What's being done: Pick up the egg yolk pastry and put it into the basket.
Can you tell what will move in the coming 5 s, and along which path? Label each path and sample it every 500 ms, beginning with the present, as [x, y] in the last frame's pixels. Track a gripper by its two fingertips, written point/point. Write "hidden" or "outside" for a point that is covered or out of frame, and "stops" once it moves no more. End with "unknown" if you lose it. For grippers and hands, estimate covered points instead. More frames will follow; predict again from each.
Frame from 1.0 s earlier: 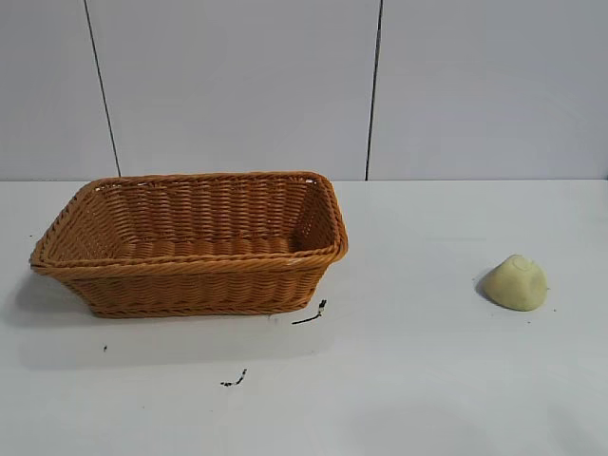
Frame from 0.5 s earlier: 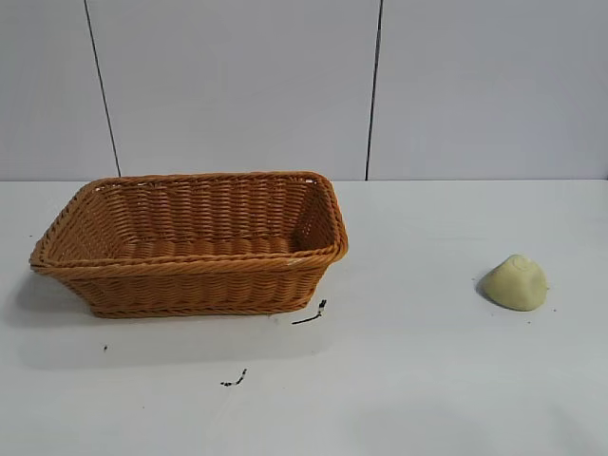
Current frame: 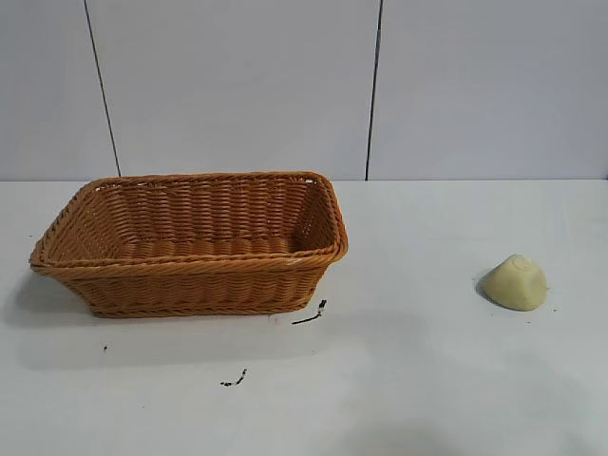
pale yellow egg yolk pastry: [515, 283] [515, 283] [515, 283] [515, 283] [515, 272] [516, 206] [518, 140] [424, 104] [264, 139] [224, 216] [221, 234]
black robot gripper: outside outside [510, 218]/[601, 212] [484, 273]/[570, 268] [483, 280]/[566, 275] [495, 216]/[556, 205] [508, 151]/[547, 136] [417, 115]/[451, 95] [259, 153]/[292, 129] [219, 231]/[246, 214] [217, 193]/[269, 180]

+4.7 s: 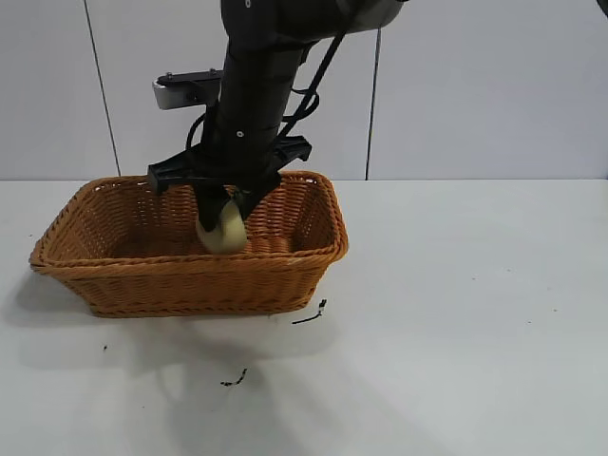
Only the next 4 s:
pale yellow egg yolk pastry: [221, 225] [220, 241] [219, 250] stops
black robot gripper: [208, 230]/[243, 219] [224, 164]/[289, 150] [326, 126]/[406, 115] [480, 104]/[561, 98] [525, 79]/[606, 73] outside outside outside outside

